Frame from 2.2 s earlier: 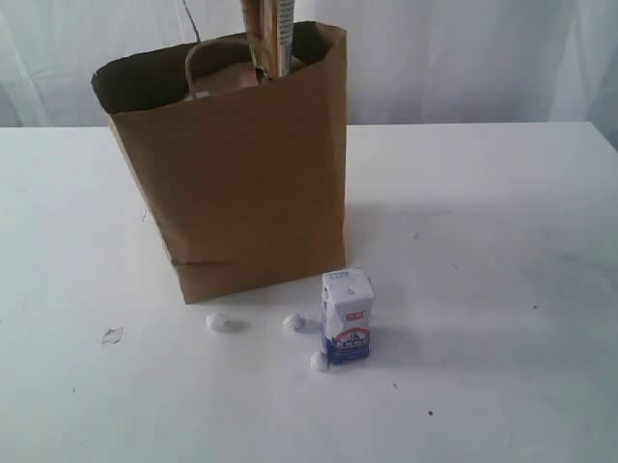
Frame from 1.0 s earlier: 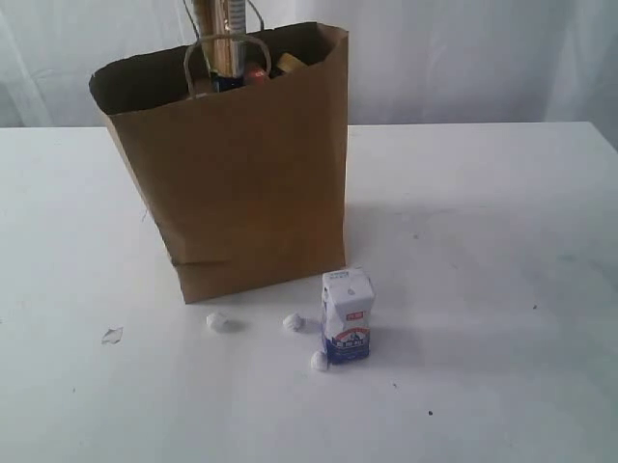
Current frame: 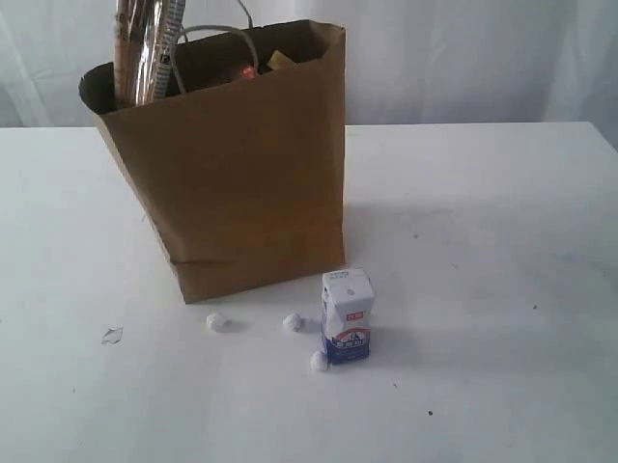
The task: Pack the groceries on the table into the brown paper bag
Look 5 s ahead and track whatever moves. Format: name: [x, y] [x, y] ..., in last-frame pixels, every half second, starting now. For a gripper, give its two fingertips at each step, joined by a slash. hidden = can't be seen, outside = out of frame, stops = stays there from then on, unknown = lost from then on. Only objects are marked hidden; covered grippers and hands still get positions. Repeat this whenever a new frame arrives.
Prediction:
spaghetti packet: [146, 50] [164, 55] [214, 57] [272, 55] stops
robot's left gripper: outside outside [236, 8]/[241, 8] [248, 26]/[262, 27] [245, 13]/[259, 16] outside outside outside outside stops

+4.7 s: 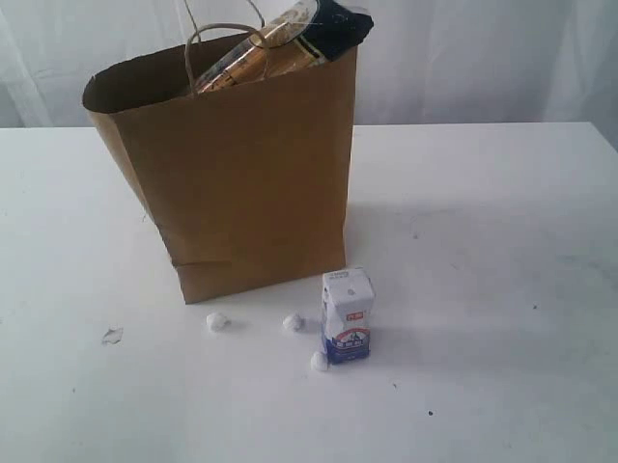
robot's right gripper: outside outside [488, 299]/[488, 299] [377, 365]/[409, 336] [318, 255]/[368, 232] [310, 276]/[358, 257] [327, 280]/[375, 262] [323, 286]/[367, 261] [316, 259]/[350, 220] [315, 306]/[356, 256] [344, 340]/[374, 275]

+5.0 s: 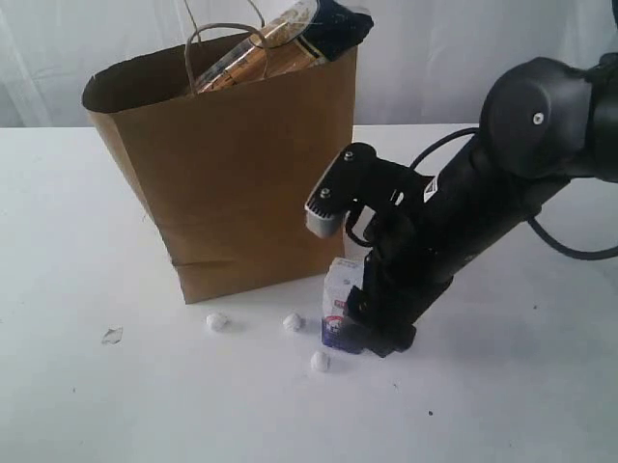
white and blue milk carton: [349, 306] [349, 306] [347, 307] [339, 316] [301, 250] [183, 118] [162, 17] [189, 80] [179, 94] stops
small white candy: [320, 361] [320, 361] [319, 362] [317, 367] [314, 372] stops
robot's right gripper: [344, 340]/[374, 275] [343, 294]/[360, 226] [332, 292]/[354, 251] [333, 295]/[352, 261] [302, 240]/[328, 211] [187, 125]/[223, 92] outside [191, 8]/outside [203, 28]/[218, 21] outside outside

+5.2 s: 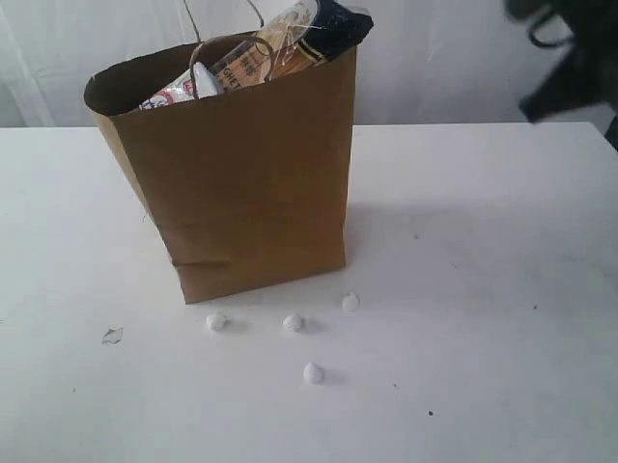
small white candy: [351, 302] [351, 302] [351, 302] [351, 302] [351, 302] [351, 302] hidden hidden hidden hidden [349, 393]
robot's right gripper: [609, 37]/[609, 37] outside [599, 169]/[599, 169] [601, 329]/[601, 329] [463, 326]/[464, 326] [375, 304]/[387, 290] [351, 307]/[373, 288] [340, 298]/[362, 281] [342, 304]/[347, 300] [348, 307]/[351, 305] [331, 394]/[334, 391]

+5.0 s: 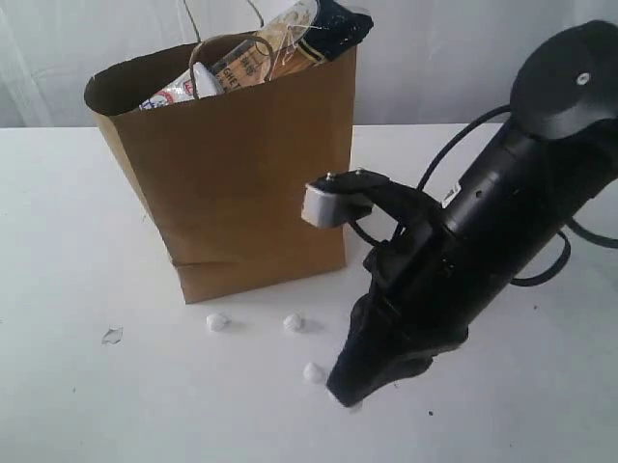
small white candy: [353, 404] [294, 230] [234, 56] hidden hidden hidden hidden hidden hidden hidden hidden
robot's right gripper: [340, 391]/[342, 388] [112, 67]/[116, 69] outside outside outside [510, 168]/[510, 168] [370, 310]/[370, 310] [290, 368]/[292, 367] [300, 365]/[314, 349] [299, 370]/[313, 355] [305, 364]/[307, 363]

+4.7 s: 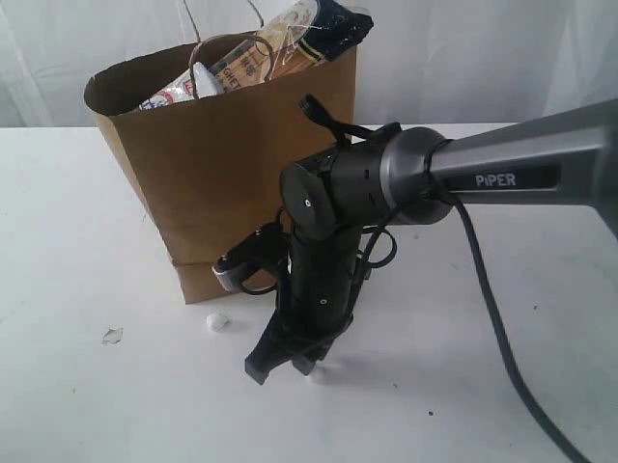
robot's right gripper: [299, 370]/[313, 356] [315, 376]/[316, 375] [177, 343]/[179, 342] outside [158, 46]/[169, 43] [169, 27]/[184, 19] [409, 51]/[409, 51] [314, 315]/[314, 315] [258, 312]/[277, 292] [280, 334]/[295, 315] [280, 326]/[285, 321]

